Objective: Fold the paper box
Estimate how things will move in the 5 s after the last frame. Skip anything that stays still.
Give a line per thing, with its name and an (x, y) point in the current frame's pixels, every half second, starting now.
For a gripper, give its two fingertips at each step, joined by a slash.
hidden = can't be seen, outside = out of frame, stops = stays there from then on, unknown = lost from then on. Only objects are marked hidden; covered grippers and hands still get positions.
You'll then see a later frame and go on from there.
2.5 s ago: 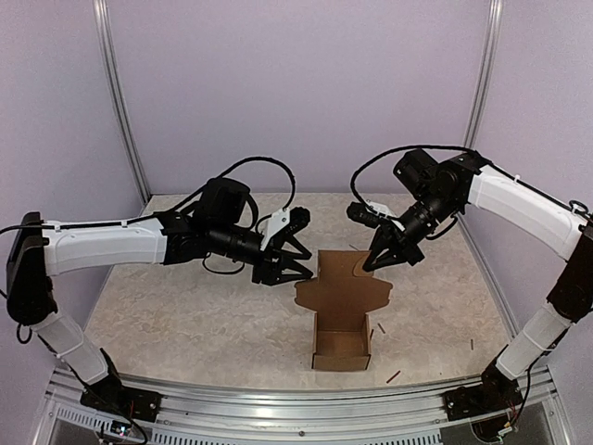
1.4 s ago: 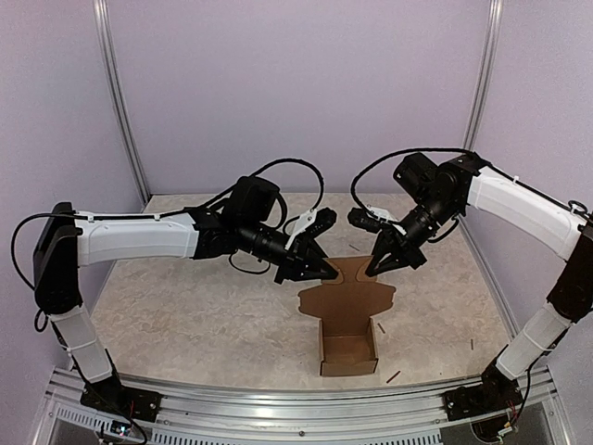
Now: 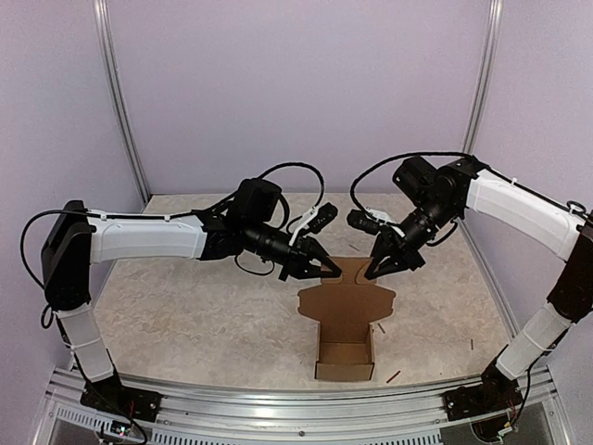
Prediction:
brown cardboard box: (346, 317) (338, 300) (331, 283) (328, 268) (332, 254) (335, 235) (323, 232) (310, 262) (311, 261) (311, 261) (311, 255)
robot's left gripper: (340, 272)/(340, 273) (316, 269)/(316, 270) (305, 237)/(305, 238) (302, 225)/(302, 226) (305, 212)/(305, 212) (310, 197)/(311, 197) (282, 198)/(283, 199) (290, 218)/(290, 218) stops
robot's right gripper: (367, 277)/(366, 274) (387, 272)/(384, 258) (363, 270)/(359, 256) (348, 249)/(349, 244) (350, 231)/(352, 227) (349, 211)/(353, 208) (375, 202)/(383, 189) (364, 227)/(369, 212) (347, 240)/(348, 222) (336, 248)/(334, 234) (326, 247)/(325, 244)

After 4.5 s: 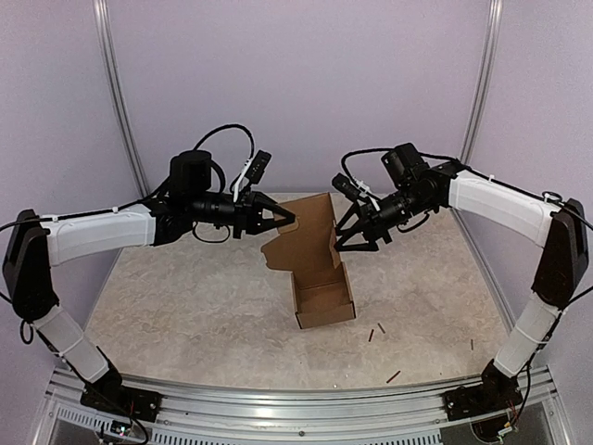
brown cardboard box: (311, 261) (311, 256) (313, 264) (321, 259) (325, 255) (328, 251) (331, 249) (331, 248) (330, 250) (332, 252) (334, 252)
robot's left gripper: (294, 217)/(294, 218) (293, 215)/(293, 216) (293, 202)/(291, 207) (245, 223)/(255, 229) (277, 237)/(280, 245) (289, 231)/(288, 239) (288, 236)/(286, 244) (306, 238)/(304, 245) (295, 235)/(295, 245) (274, 239)/(278, 249) (294, 238)/(296, 249)
robot's right gripper: (336, 248)/(334, 234) (326, 247)/(325, 244) (325, 248)/(325, 248) (337, 244)/(337, 243) (340, 240)/(340, 240) (340, 236)/(340, 235) (343, 234)/(343, 233) (344, 234)/(344, 233) stops

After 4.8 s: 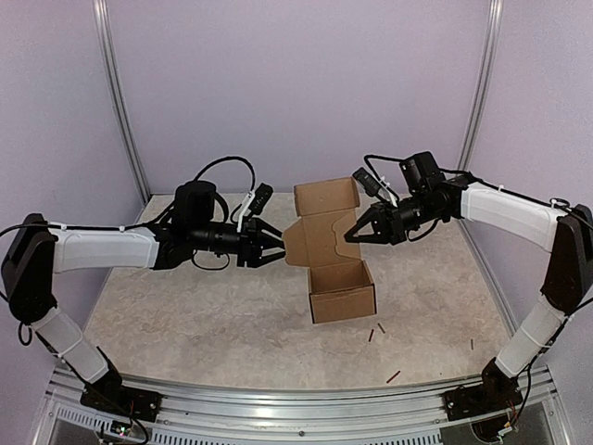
brown cardboard box: (334, 252) (335, 252) (338, 253) (339, 254) (335, 256) (322, 261) (313, 268) (313, 269) (313, 269) (316, 270) (321, 271)
robot's left gripper: (289, 241)/(292, 251) (307, 238)/(307, 248) (316, 243)/(316, 246) (322, 246)/(321, 246) (316, 247)/(316, 248) (305, 244)/(307, 252) (276, 255)/(282, 268) (261, 191)/(276, 206) (297, 209)/(309, 219) (317, 227)/(325, 239) (313, 225)/(325, 247)
robot's right gripper: (347, 237)/(347, 237) (347, 237)/(347, 237) (350, 239)/(350, 239) (351, 241)/(350, 241) (360, 226)/(356, 214) (368, 233)/(368, 214) (346, 222)/(348, 200) (354, 251)/(357, 229) (364, 265)/(370, 248) (371, 258)/(377, 243) (372, 262)/(378, 249)

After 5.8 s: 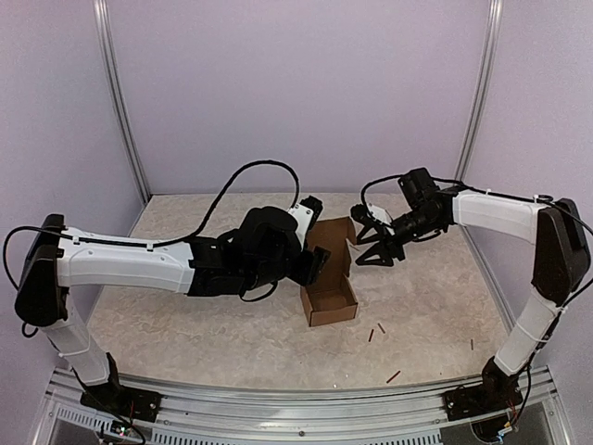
brown cardboard box: (329, 273) (328, 268) (328, 268) (331, 270) (331, 265) (340, 273) (342, 276) (344, 281) (345, 291) (341, 300) (337, 302)
robot's left gripper: (305, 243)/(329, 255) (297, 222)/(318, 236) (290, 243)/(306, 253) (305, 253)/(307, 255) (314, 239)/(315, 240) (323, 249)/(324, 250) (331, 248)/(332, 249) (333, 262)/(335, 263) (319, 279)/(322, 281) (288, 291)/(301, 301) (275, 258)/(293, 265)
robot's right gripper: (357, 263)/(355, 243) (373, 284)/(370, 259) (368, 271)/(368, 249) (363, 269)/(362, 248) (372, 273)/(370, 252) (369, 268)/(369, 248) (364, 277)/(363, 258) (369, 289)/(368, 268) (360, 304)/(357, 282) (350, 319)/(345, 296) (348, 330)/(342, 306)

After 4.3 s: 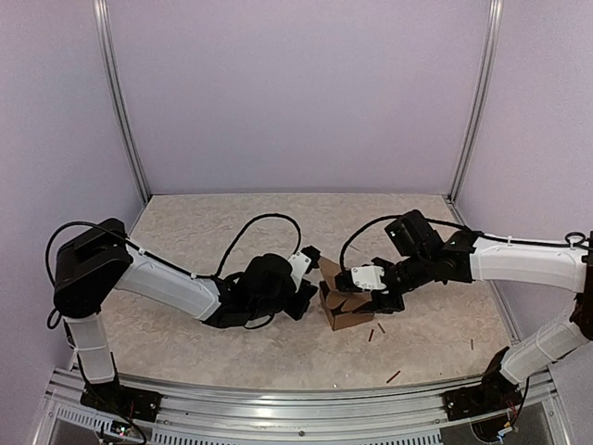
brown cardboard box: (347, 298) (336, 302) (337, 302) (338, 302) (342, 299) (357, 288) (368, 281) (370, 282) (371, 282) (361, 280) (344, 282)
robot's left gripper: (309, 285)/(316, 290) (265, 283)/(282, 292) (283, 258)/(302, 264) (273, 274)/(291, 278) (267, 275)/(285, 280) (264, 273)/(282, 278) (278, 277)/(294, 284) (298, 238)/(314, 243) (317, 248)/(329, 252) (327, 261)/(338, 266) (302, 283)/(313, 290)
robot's right gripper: (354, 312)/(351, 290) (348, 331)/(343, 309) (349, 308)/(345, 280) (363, 273)/(366, 262) (362, 283)/(363, 280) (377, 280)/(379, 276) (378, 290)/(380, 287) (401, 270)/(408, 263) (417, 293)/(423, 276) (393, 308)/(395, 291) (370, 304)/(371, 288)

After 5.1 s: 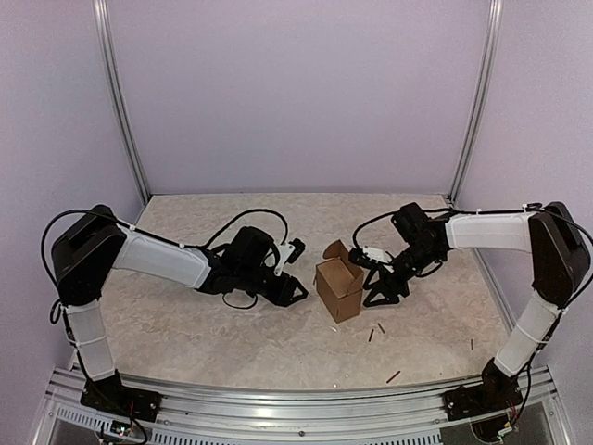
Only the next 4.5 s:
brown cardboard box: (339, 283) (328, 285) (329, 285) (329, 285) (329, 286) (329, 288) stops
robot's left gripper: (295, 288)/(307, 295) (270, 285)/(283, 291) (280, 226)/(294, 233) (306, 231)/(316, 241) (313, 239)/(320, 246) (321, 249)/(323, 251) (321, 251)/(322, 252) (319, 249)/(319, 249) (316, 248)/(316, 249) (313, 249)/(314, 250)
robot's right gripper: (365, 305)/(364, 288) (357, 308)/(355, 291) (370, 295)/(368, 272) (359, 288)/(357, 265) (353, 283)/(352, 264) (352, 282)/(352, 266) (349, 287)/(348, 271) (350, 288)/(349, 272) (348, 283)/(348, 267) (349, 283)/(348, 268)

